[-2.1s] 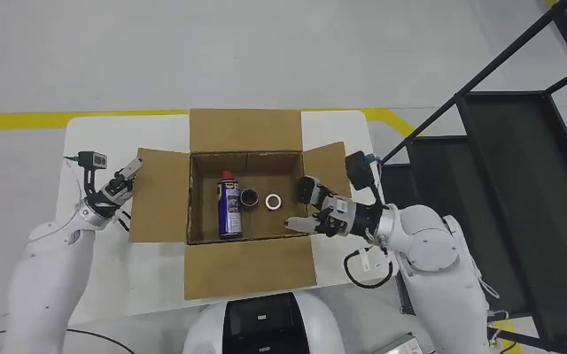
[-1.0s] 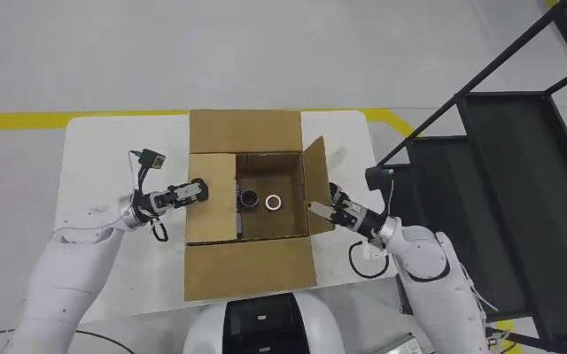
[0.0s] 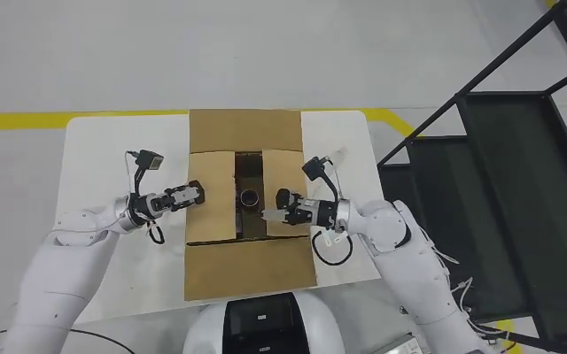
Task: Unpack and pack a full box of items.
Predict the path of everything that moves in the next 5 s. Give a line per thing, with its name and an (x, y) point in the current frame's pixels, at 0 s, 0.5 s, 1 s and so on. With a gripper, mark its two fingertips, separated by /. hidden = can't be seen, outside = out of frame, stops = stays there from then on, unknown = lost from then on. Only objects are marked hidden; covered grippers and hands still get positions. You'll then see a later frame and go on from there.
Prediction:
robot's left gripper: (207, 189)/(196, 193) (199, 184)/(174, 190) (190, 183)/(166, 190) (181, 175)/(152, 181) (165, 156)/(137, 160) (169, 148)/(146, 149) (169, 144)/(154, 139) (185, 130)/(185, 125) (193, 120)/(191, 110) (195, 117)/(182, 102) (201, 128)/(186, 119)
robot's right gripper: (263, 216)/(277, 197) (305, 240)/(320, 229) (290, 280)/(299, 267) (300, 272)/(290, 246) (283, 238)/(286, 221) (270, 238)/(277, 220) stops

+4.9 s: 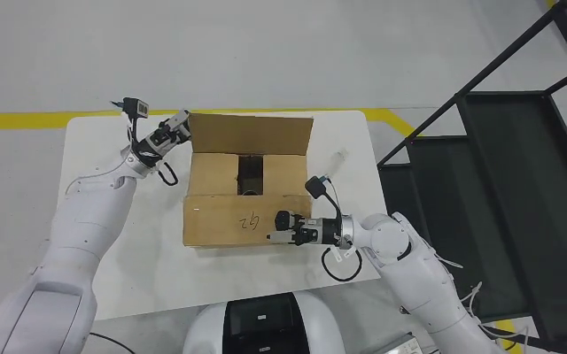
clear packing tape strip: (327, 174) (327, 174) (328, 175) (329, 175) (329, 175) (329, 175) (328, 175) (328, 175) (332, 178) (342, 192) (335, 198)
robot's left gripper: (199, 123)/(185, 113) (209, 152)/(191, 144) (211, 175)/(195, 166) (207, 185)/(197, 174) (205, 191)/(203, 181) stops
robot's right gripper: (270, 238)/(276, 220) (270, 238)/(276, 220) (268, 237)/(275, 220) (266, 223)/(278, 214) (282, 222)/(293, 210) (310, 219)/(320, 217) (303, 204)/(305, 211) (315, 189)/(303, 195) (328, 187)/(314, 188) (335, 198)/(335, 193) (310, 205)/(313, 211)

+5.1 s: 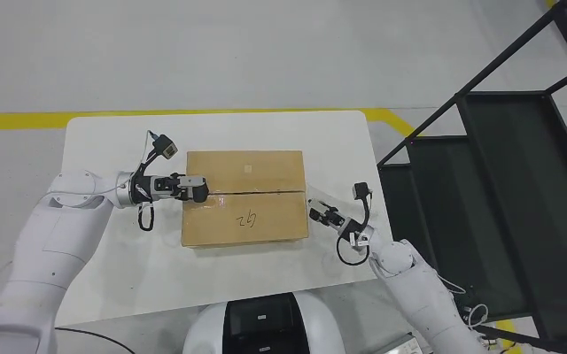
brown cardboard box: (245, 197) (245, 197) (245, 197) (245, 197) (245, 198) (240, 199) (236, 201) (231, 202) (230, 203) (233, 203) (252, 206)
clear packing tape strip: (333, 199) (343, 197) (338, 190) (336, 186) (314, 182) (293, 186) (284, 190) (277, 193) (276, 194) (278, 192) (291, 189)
robot's left gripper: (208, 191)/(202, 180) (208, 191)/(202, 180) (208, 191)/(202, 180) (208, 191)/(202, 180) (208, 191)/(202, 180) (208, 191)/(202, 180) (208, 191)/(202, 180) (208, 191)/(202, 180) (196, 177)/(180, 166) (171, 173)/(163, 155) (199, 186)/(205, 169)
robot's right gripper: (310, 201)/(312, 207) (332, 193)/(328, 198) (336, 183)/(329, 191) (337, 179)/(336, 179) (305, 178)/(305, 178) (280, 186)/(280, 186) (269, 191)/(269, 191) (261, 196)/(261, 196) (251, 201)/(264, 196) (249, 204)/(266, 192) (257, 200)/(274, 188)

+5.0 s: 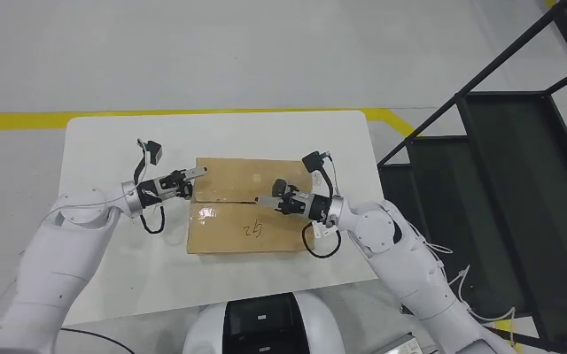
clear packing tape strip: (291, 189) (299, 192) (300, 187) (297, 185) (293, 184) (279, 193) (273, 196) (266, 197) (260, 199) (253, 202) (251, 203)
robot's left gripper: (199, 186)/(205, 169) (209, 182)/(215, 165) (170, 169)/(158, 149) (169, 171)/(157, 151) (169, 172)/(158, 152) (169, 172)/(158, 152) (169, 173)/(159, 154) (170, 174)/(159, 155) (166, 174)/(154, 155) (137, 169)/(109, 151) (137, 172)/(110, 154)
robot's right gripper: (257, 200)/(274, 188) (267, 203)/(282, 192) (272, 194)/(287, 184) (283, 178)/(287, 177) (273, 186)/(274, 186) (254, 198)/(255, 198) (248, 205)/(249, 204) (226, 214)/(252, 197) (196, 224)/(224, 201) (179, 220)/(207, 199) (170, 205)/(200, 188)

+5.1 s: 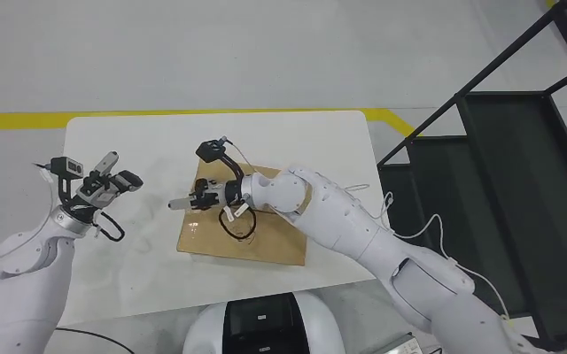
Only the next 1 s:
robot's left gripper: (140, 172)/(113, 154) (156, 167)/(133, 148) (165, 156)/(139, 141)
robot's right gripper: (169, 206)/(199, 188) (222, 204)/(237, 182) (352, 174)/(347, 157)

